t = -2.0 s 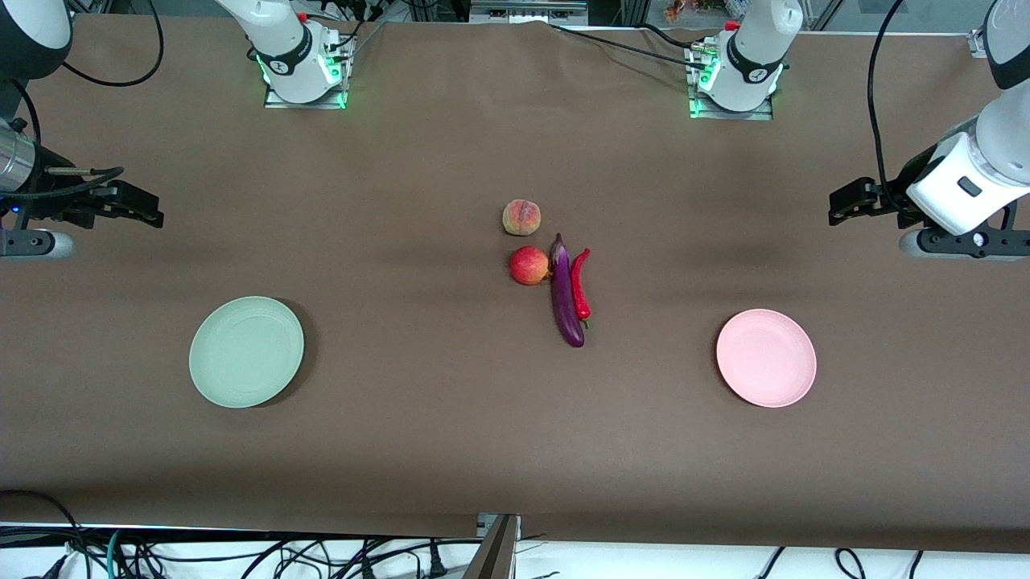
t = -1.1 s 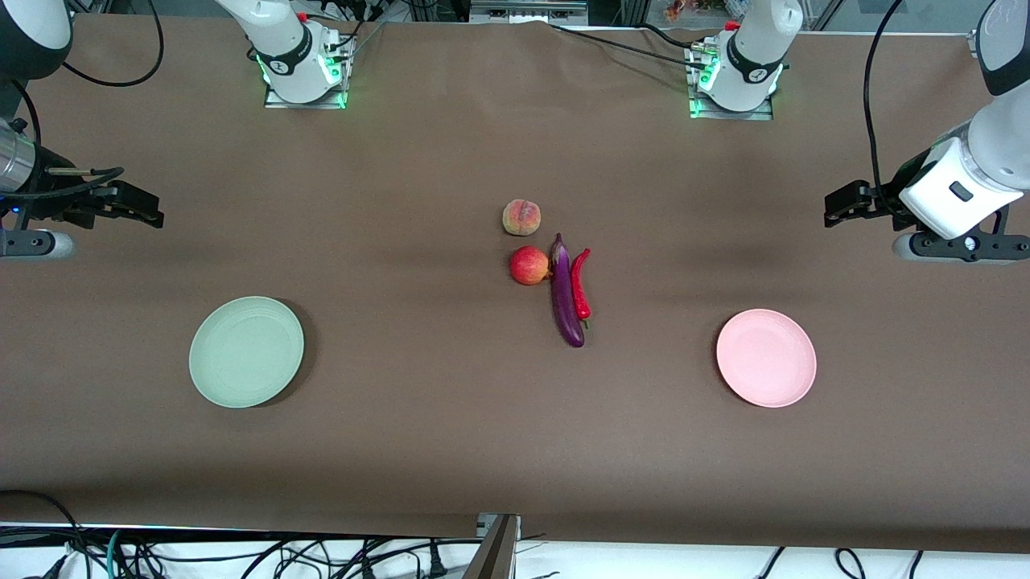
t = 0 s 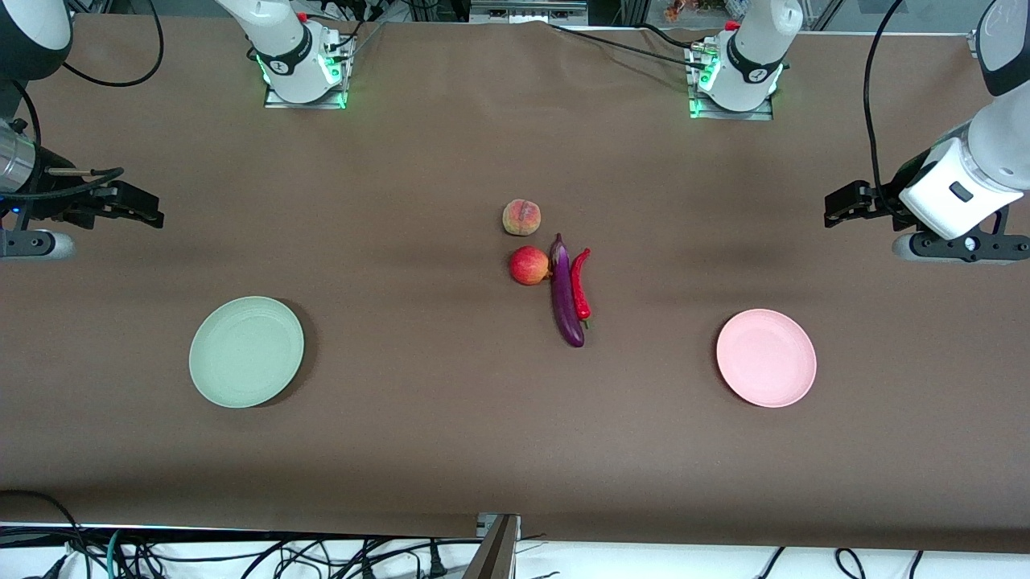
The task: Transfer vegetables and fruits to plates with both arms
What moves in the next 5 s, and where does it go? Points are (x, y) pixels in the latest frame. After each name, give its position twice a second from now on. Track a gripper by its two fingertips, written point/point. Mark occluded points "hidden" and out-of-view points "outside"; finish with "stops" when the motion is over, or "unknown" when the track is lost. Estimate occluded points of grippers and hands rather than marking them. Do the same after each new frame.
robot's left gripper: (828, 221)/(891, 223) (828, 221)/(891, 223) (828, 221)/(891, 223) (829, 221)/(891, 223) (828, 221)/(891, 223) (818, 229)/(879, 231) (809, 234)/(868, 241) (729, 262)/(775, 264) (633, 275)/(677, 271) (599, 284)/(640, 275) (584, 297)/(623, 286)
robot's right gripper: (96, 223)/(159, 222) (96, 223)/(159, 222) (96, 223)/(159, 222) (96, 223)/(159, 222) (96, 223)/(159, 223) (97, 225)/(160, 224) (114, 234)/(175, 233) (134, 243)/(192, 241) (204, 250)/(257, 247) (320, 252)/(371, 250) (382, 242)/(429, 239)

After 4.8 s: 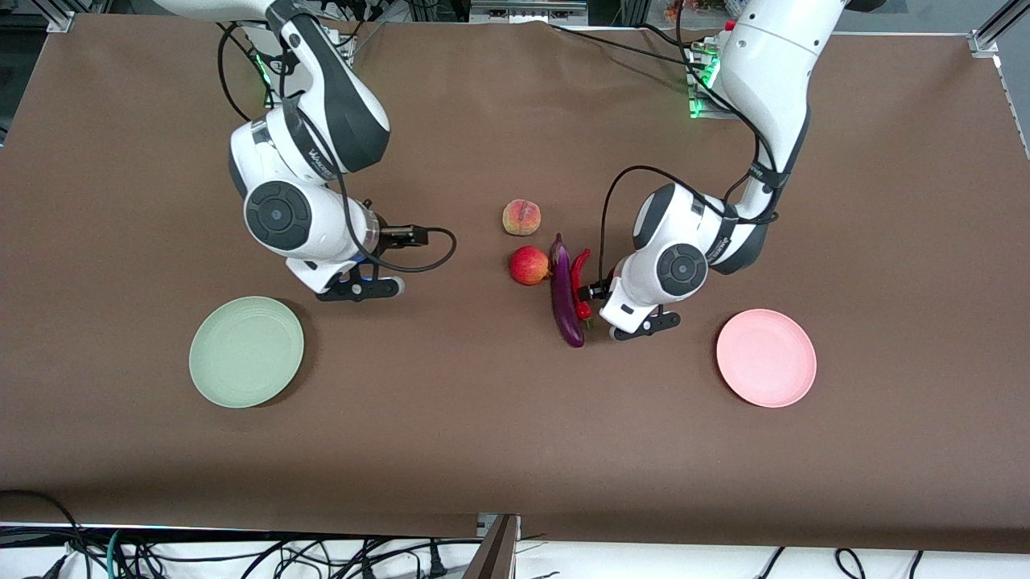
peach: (521, 217) (521, 217) (521, 217) (521, 217) (523, 217) (527, 216) (525, 222) (446, 244) (295, 300) (229, 335) (211, 352)
red chili pepper: (579, 286) (579, 286) (579, 286) (581, 285) (583, 285) (601, 287) (682, 301) (749, 324) (771, 348) stops
robot's left gripper: (587, 293)/(626, 283) (578, 301)/(616, 288) (572, 300)/(610, 288) (572, 301)/(603, 291) (577, 299)/(598, 292) (585, 302)/(595, 299) (673, 316)/(684, 315) (743, 330)/(755, 331) (761, 355)/(772, 357) (752, 363)/(779, 368) (732, 353)/(771, 358)
robot's right gripper: (367, 245)/(416, 242) (421, 238)/(464, 236) (463, 216)/(505, 215) (487, 213)/(528, 212) (495, 214)/(535, 214) (505, 218)/(543, 217) (508, 221)/(542, 221) (433, 239)/(472, 239) (270, 304)/(309, 294) (208, 345)/(247, 331) (188, 360)/(227, 346)

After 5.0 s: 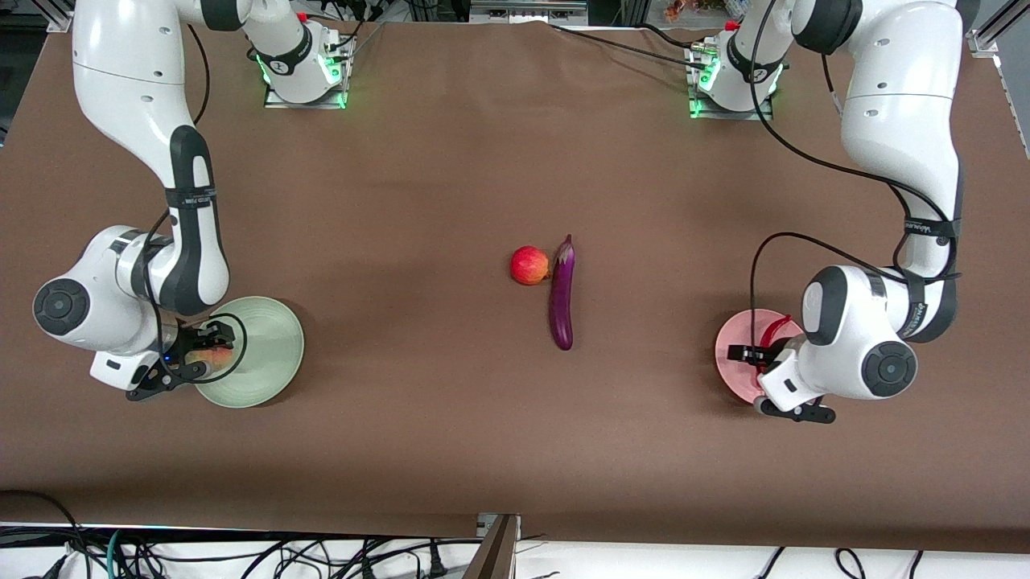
peach: (211, 352) (220, 365) (230, 378) stops
purple eggplant: (562, 296) (562, 296) (562, 296) (578, 297) (599, 299) (647, 311) (711, 331) (754, 345) (759, 348) stops
robot's left gripper: (733, 353)/(772, 359) (644, 329)/(684, 323) (558, 315)/(597, 302) (540, 313)/(576, 301) (570, 316)/(586, 312) (632, 334)/(650, 332) (728, 354)/(746, 357) (740, 365)/(757, 368) (739, 369)/(772, 375) (742, 370)/(787, 379) (803, 321)/(861, 334)
robot's right gripper: (188, 360)/(227, 345) (198, 365)/(236, 350) (192, 380)/(237, 363) (216, 373)/(259, 356) (292, 341)/(328, 334) (391, 308)/(432, 308) (479, 272)/(522, 279) (499, 256)/(540, 264) (503, 258)/(544, 267) (509, 257)/(550, 265) (512, 261)/(547, 268)

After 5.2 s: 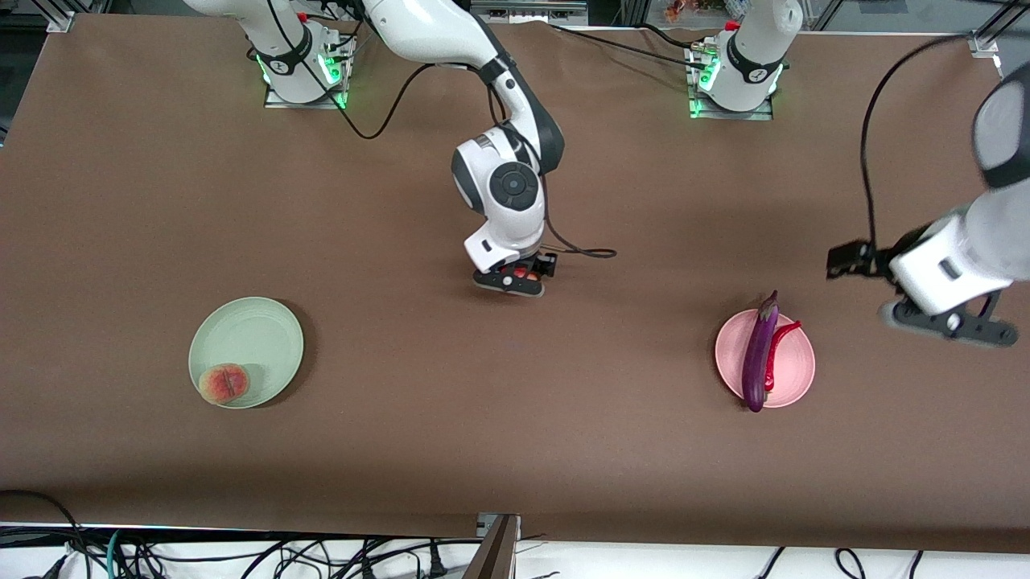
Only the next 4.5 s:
red pomegranate: (523, 267) (437, 297) (351, 326) (270, 354) stops
robot's left gripper: (830, 276)/(893, 289) (857, 209)/(923, 220) (846, 204)/(910, 211) (851, 205)/(916, 211) (874, 203)/(941, 207) stops
robot's right gripper: (503, 269)/(538, 276) (387, 313)/(427, 314) (264, 348)/(305, 341) (245, 353)/(285, 345) (241, 359)/(285, 348) (251, 351)/(297, 338) (241, 340)/(290, 330) (206, 296)/(261, 290) (149, 225)/(209, 220) (105, 177)/(170, 174)

